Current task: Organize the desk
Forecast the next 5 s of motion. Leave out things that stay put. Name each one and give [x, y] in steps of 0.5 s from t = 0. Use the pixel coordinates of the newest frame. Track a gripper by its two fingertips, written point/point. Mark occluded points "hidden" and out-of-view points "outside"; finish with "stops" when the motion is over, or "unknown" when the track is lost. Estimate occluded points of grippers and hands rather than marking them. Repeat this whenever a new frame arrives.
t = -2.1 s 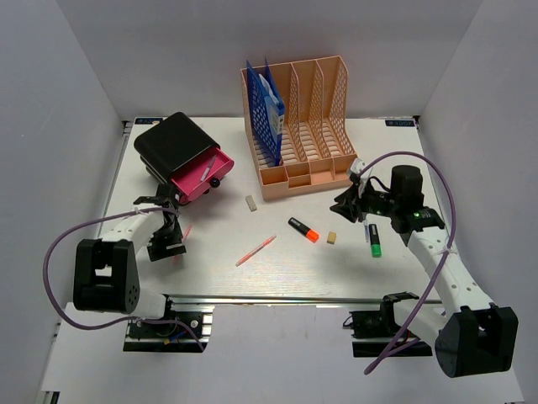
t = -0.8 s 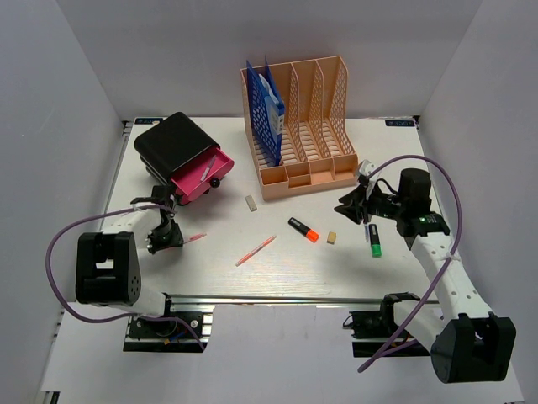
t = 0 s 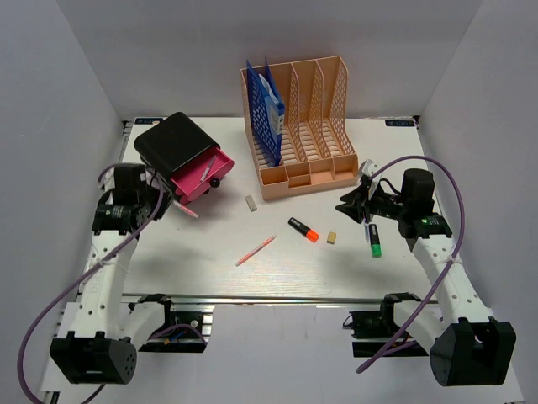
pink pen: [179, 205] [179, 145] hidden hidden [209, 176] stops
orange-pink pen: [256, 251] [256, 251] [256, 251] [256, 251] [256, 251] [256, 251] [256, 251] [256, 251] [256, 251] [258, 247] [261, 242]
robot's left gripper: [169, 200]/[170, 198] [179, 140]/[181, 140] [195, 150]/[197, 151] [190, 162]/[203, 166] [213, 144]/[213, 144] [245, 237]/[255, 242] [216, 213]/[242, 224] [175, 249]/[199, 250] [166, 258]/[190, 257] stops
robot's right gripper: [336, 206]/[340, 198] [336, 205]/[340, 198] [336, 205]/[340, 198] [336, 205]/[340, 198] [335, 213]/[335, 212] [346, 199]/[363, 186] [311, 217]/[311, 196] [264, 237]/[255, 219] [258, 256]/[248, 244] [253, 251]/[252, 249] [250, 224]/[250, 224]

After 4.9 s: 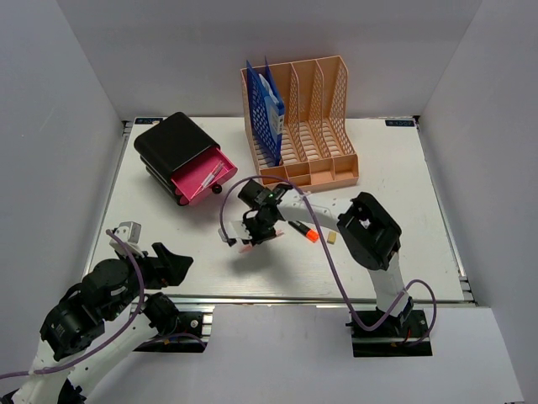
orange-pink pen: [261, 242] hidden hidden hidden hidden [209, 183] stops
blue and white pen: hidden hidden hidden hidden hidden [365, 221] [365, 221] [365, 221] [368, 219] [355, 212] [325, 161]
green highlighter: hidden hidden hidden hidden hidden [375, 241] [375, 241] [375, 241] [380, 241] [386, 242] [389, 242]
robot's left gripper: [167, 258]/[191, 257] [167, 258]/[191, 257] [167, 258]/[191, 257] [167, 258]/[191, 257] [167, 258]/[191, 257] [193, 246]/[198, 246] [220, 216]/[243, 226] [222, 219]/[244, 232] [215, 221]/[237, 234] [200, 223]/[219, 237] [194, 226]/[212, 242]
robot's right gripper: [257, 241]/[257, 241] [229, 170]/[229, 170] [205, 165]/[205, 165] [202, 170]/[200, 167] [201, 169]/[200, 167] [297, 131]/[302, 124] [348, 213]/[360, 209] [358, 218]/[367, 216] [363, 215]/[367, 214] [356, 214]/[357, 214] [322, 159]/[322, 157]

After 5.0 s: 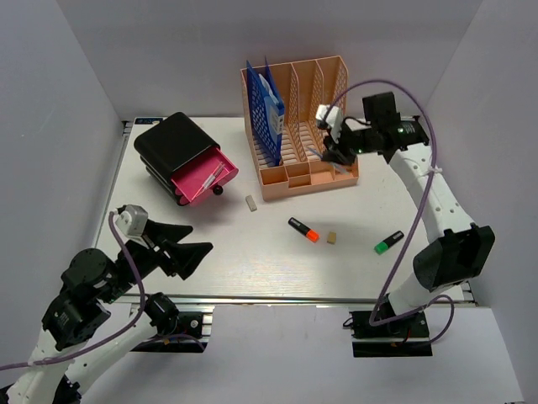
blue and white pen: [328, 161] [231, 163] hidden hidden hidden [209, 183] [209, 183] hidden hidden hidden hidden
pink top drawer: [203, 175] [203, 175] [203, 175] [205, 175] [206, 175] [206, 175] [206, 175] [204, 173] [196, 168] [190, 165] [189, 164]
robot's left gripper: [194, 226]/[212, 242] [184, 223]/[202, 238] [169, 230]/[187, 244] [168, 233]/[186, 247] [195, 225]/[197, 227] [234, 231]/[234, 231] [235, 218]/[235, 218] [236, 195]/[238, 196] [221, 187]/[225, 190] [211, 177]/[220, 182] [201, 166]/[214, 172]
robot's right gripper: [322, 158]/[322, 157] [221, 154]/[220, 153] [189, 166]/[189, 165] [203, 175]/[200, 166] [195, 148]/[195, 148] [299, 152]/[299, 152] [319, 202]/[319, 202] [321, 215]/[321, 215] [324, 212]/[324, 212] stops

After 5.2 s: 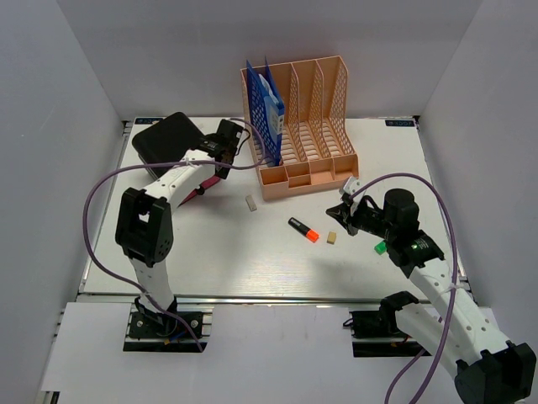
robot's left gripper: [199, 166]/[214, 172] [212, 176]/[212, 176] [205, 203]/[213, 202] [197, 193]/[209, 191] [191, 184]/[203, 183] [190, 180]/[202, 180] [188, 180]/[200, 180] [190, 182]/[198, 181] [208, 197]/[216, 197] [204, 200]/[225, 198] [242, 198]/[242, 198]

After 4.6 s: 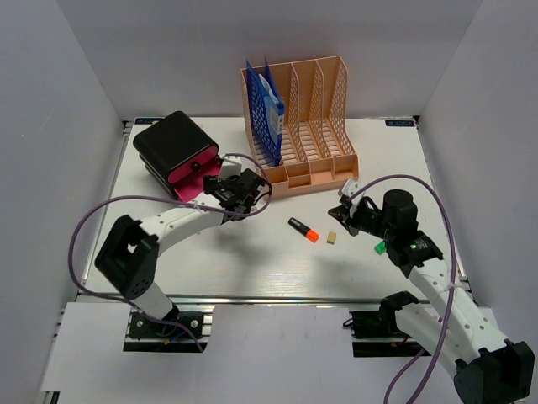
robot's left gripper: [206, 198]/[228, 196] [248, 200]/[248, 200] [250, 207]/[264, 206] [244, 210]/[259, 209] [243, 208]/[258, 205] [247, 206]/[251, 205] [228, 182]/[233, 182] [199, 178]/[209, 181] [209, 167]/[209, 167] [218, 212]/[234, 217] [215, 208]/[231, 214]
robot's right gripper: [328, 211]/[328, 211] [328, 211]/[329, 210] [329, 211]/[330, 211] [330, 211]/[330, 211] [330, 211]/[330, 210] [330, 211]/[330, 210] [331, 210]/[331, 210] [333, 209]/[334, 208] [334, 209]/[334, 209] [327, 233]/[341, 217] [332, 247]/[340, 232]

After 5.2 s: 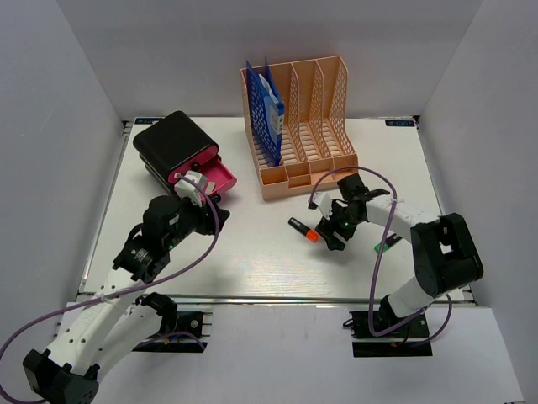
pink second drawer: [204, 181] [204, 181] [204, 181] [204, 181] [204, 181] [200, 178] [196, 175] [193, 175] stops
robot's left gripper: [213, 206]/[229, 212] [206, 203]/[224, 208] [185, 199]/[203, 202] [174, 198]/[193, 199] [176, 198]/[192, 199] [221, 212]/[221, 212] [225, 203]/[225, 203] [215, 199]/[215, 199] [210, 185]/[210, 185] [201, 174]/[202, 174] [204, 190]/[205, 190]
robot's right gripper: [329, 248]/[338, 231] [329, 240]/[332, 233] [288, 179]/[289, 171] [222, 176]/[223, 168] [206, 180]/[211, 167] [252, 153]/[252, 153] [309, 225]/[309, 225] [313, 211]/[313, 211] [316, 209]/[316, 209] stops

